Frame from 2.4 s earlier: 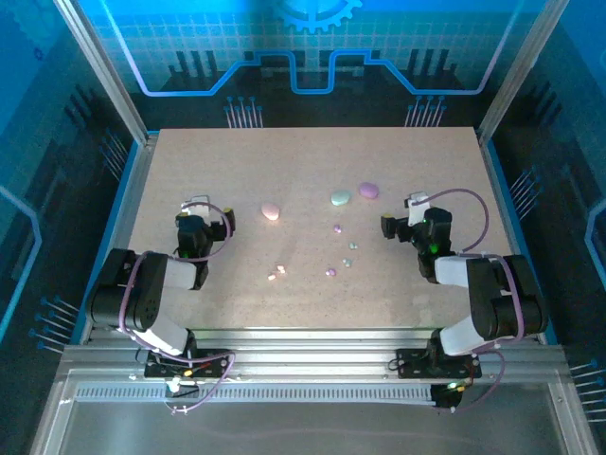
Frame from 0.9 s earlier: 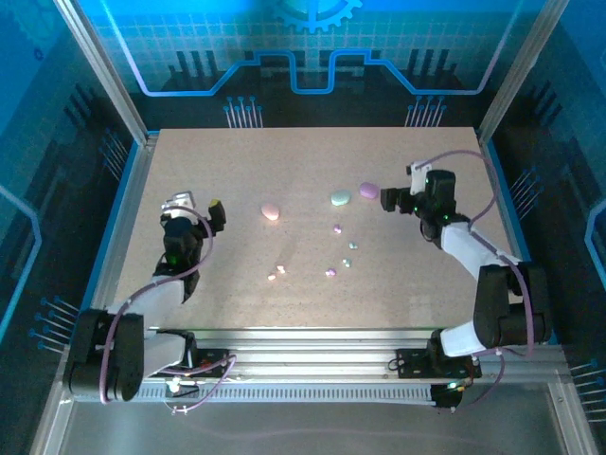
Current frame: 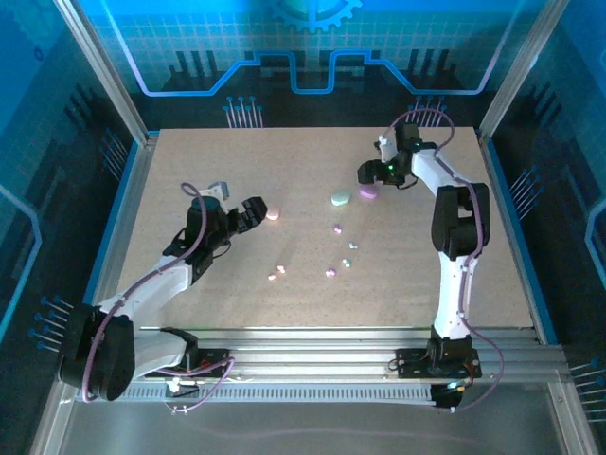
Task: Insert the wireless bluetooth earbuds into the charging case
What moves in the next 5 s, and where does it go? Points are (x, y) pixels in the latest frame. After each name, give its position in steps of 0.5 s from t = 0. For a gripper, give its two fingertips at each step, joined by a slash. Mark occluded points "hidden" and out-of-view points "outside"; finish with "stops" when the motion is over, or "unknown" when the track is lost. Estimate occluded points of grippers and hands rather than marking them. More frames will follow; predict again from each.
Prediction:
purple charging case: (368, 191) (368, 191) (366, 192) (355, 194) (343, 195) (335, 196) (337, 198) (335, 198) (336, 192) stops
robot's left gripper: (236, 213)/(261, 202) (241, 214)/(267, 205) (239, 208)/(265, 200) (231, 207)/(257, 196) (268, 192)/(287, 184) (319, 190)/(333, 189) (327, 193)/(334, 192) (326, 193)/(330, 191) (329, 186)/(331, 184) stops
robot's right gripper: (360, 180)/(379, 181) (356, 193)/(372, 193) (356, 197)/(370, 193) (360, 197)/(370, 193) (346, 186)/(355, 178) (330, 205)/(337, 193) (329, 205)/(336, 193) (335, 214)/(348, 193) (336, 208)/(347, 187) (337, 201)/(345, 185) (335, 198)/(342, 183)

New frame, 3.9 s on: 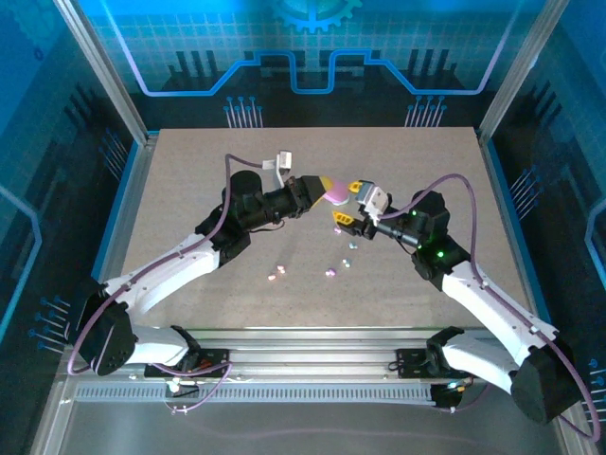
purple charging case: (336, 192) (334, 191) (332, 191) (329, 190) (328, 197) (327, 204) (326, 210) stops
robot's left gripper: (328, 187)/(330, 184) (328, 185)/(330, 182) (329, 185)/(330, 182) (325, 187)/(334, 192) (319, 203)/(325, 223) (321, 206)/(327, 227) (324, 208)/(328, 224) (325, 210)/(329, 224) stops
robot's right gripper: (335, 211)/(346, 189) (337, 201)/(346, 185) (335, 199)/(343, 183) (334, 200)/(337, 187) (333, 214)/(332, 202) stops

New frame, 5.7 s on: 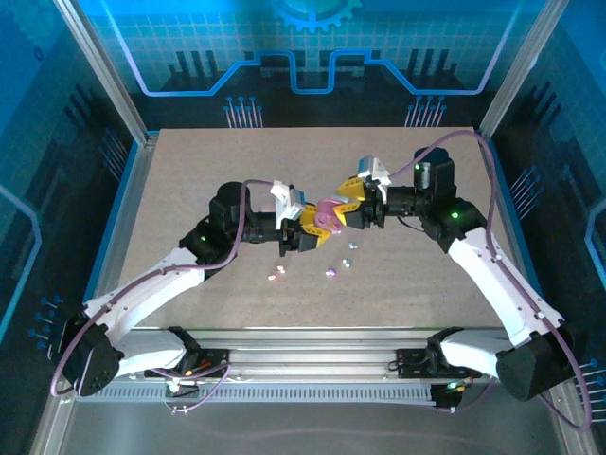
purple charging case: (329, 215) (329, 215) (328, 215) (328, 215) (328, 215) (328, 213) (326, 212) (318, 211) (306, 206) (302, 206) (300, 207)
robot's left gripper: (327, 219)/(329, 232) (327, 217)/(330, 232) (329, 213)/(332, 232) (329, 214)/(332, 233) (329, 216)/(332, 233) (329, 217)/(332, 230) (329, 216)/(331, 229) (318, 214)/(323, 226) (308, 208)/(315, 220) (303, 207)/(310, 219) (301, 208)/(308, 220)
robot's right gripper: (335, 209)/(338, 193) (331, 206)/(331, 203) (329, 205)/(330, 202) (329, 206)/(329, 202) (329, 205)/(329, 200) (330, 205)/(330, 200) (330, 207)/(334, 190) (368, 173)/(380, 170) (349, 222)/(358, 223) (334, 218)/(344, 218) (332, 226)/(342, 225)

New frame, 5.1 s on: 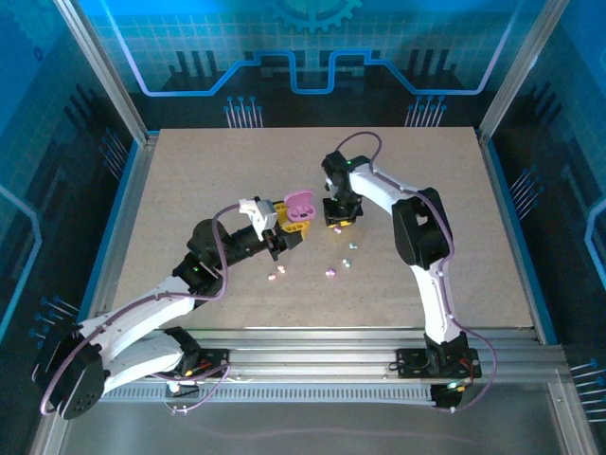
purple charging case: (300, 207) (300, 207) (300, 207) (300, 207) (300, 207) (291, 199) (286, 196) (293, 199) (301, 197) (303, 197) (306, 198)
purple earbud: (338, 228) (339, 229) (340, 230) (341, 231) (335, 233) (323, 206) (319, 202) (317, 201) (305, 206) stops
robot's left gripper: (301, 209)/(308, 220) (301, 209)/(308, 221) (301, 209)/(308, 221) (301, 209)/(308, 221) (301, 209)/(308, 221) (291, 200)/(300, 210) (283, 198)/(293, 208) (294, 202)/(303, 212) (302, 198)/(311, 208) stops
robot's right gripper: (332, 226)/(341, 225) (334, 227)/(340, 226) (335, 228)/(341, 227) (336, 231)/(342, 230) (332, 231)/(336, 230) (320, 199)/(321, 201) (317, 197)/(318, 199) (319, 190)/(320, 192) (302, 201)/(303, 202) (300, 197)/(301, 198) (301, 196)/(303, 197)

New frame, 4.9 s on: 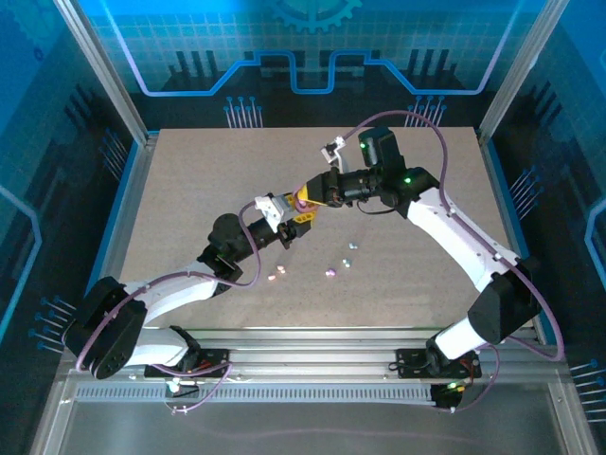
purple charging case: (306, 198) (306, 198) (306, 198) (305, 197) (305, 197) (303, 196) (298, 194) (293, 191) stops
purple earbud: (302, 203) (302, 205) (302, 206) (301, 205) (300, 204) (298, 202) (294, 201) (289, 199) stops
robot's left gripper: (306, 199)/(315, 210) (307, 199)/(315, 210) (307, 199)/(315, 210) (307, 200)/(315, 210) (307, 199)/(315, 210) (305, 196)/(313, 207) (296, 191)/(305, 202) (293, 193)/(302, 203) stops
robot's right gripper: (301, 196)/(303, 197) (300, 199)/(302, 200) (299, 199)/(303, 200) (301, 200)/(306, 202) (301, 199)/(309, 200) (319, 192)/(328, 190) (360, 205)/(369, 207) (328, 273)/(340, 275) (320, 277)/(335, 279) stops

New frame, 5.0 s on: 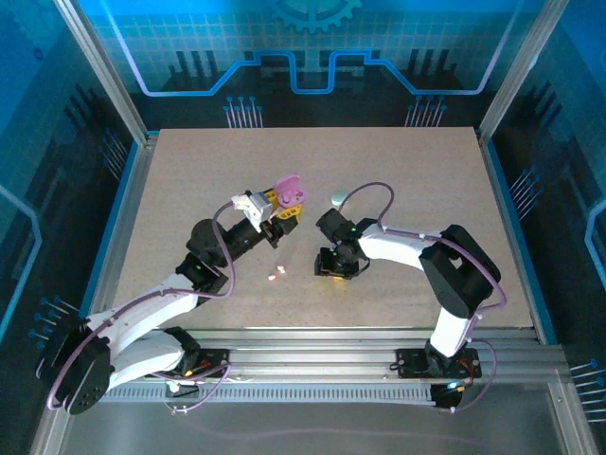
purple earbud: hidden (329, 272) (329, 270) (329, 269) (329, 269) (328, 270) (328, 268) (327, 266) (326, 269) (327, 269) (334, 256)
robot's right gripper: (321, 273)/(335, 275) (321, 268)/(334, 269) (321, 265)/(331, 265) (322, 265)/(330, 264) (323, 268)/(330, 266) (324, 267)/(329, 266) (320, 259)/(326, 259) (322, 262)/(327, 262) (321, 267)/(328, 266) (322, 267)/(328, 266) (329, 253)/(334, 253)

